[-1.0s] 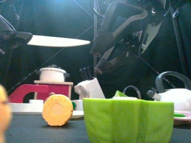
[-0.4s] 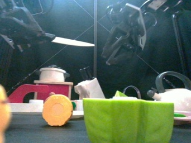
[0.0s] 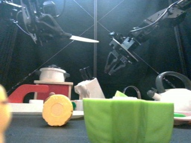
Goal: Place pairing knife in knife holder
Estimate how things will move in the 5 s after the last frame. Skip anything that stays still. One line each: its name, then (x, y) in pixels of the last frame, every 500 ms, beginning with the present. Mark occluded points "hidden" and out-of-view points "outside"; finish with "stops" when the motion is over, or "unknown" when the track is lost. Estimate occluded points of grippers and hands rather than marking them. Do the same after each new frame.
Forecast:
paring knife with white blade and black handle: (77, 38) (76, 49) (67, 59) (68, 66) (71, 68) (75, 70) (75, 71) (75, 71) (75, 74) (78, 75) (82, 78)
robot's left gripper: (62, 37) (62, 41) (57, 47) (60, 54) (66, 55) (67, 57) (67, 58) (67, 59) (68, 62) (73, 62) (79, 67)
robot's right gripper: (111, 68) (112, 72) (108, 76) (105, 80) (103, 79) (102, 80) (102, 80) (102, 80) (101, 81) (99, 82) (99, 83)

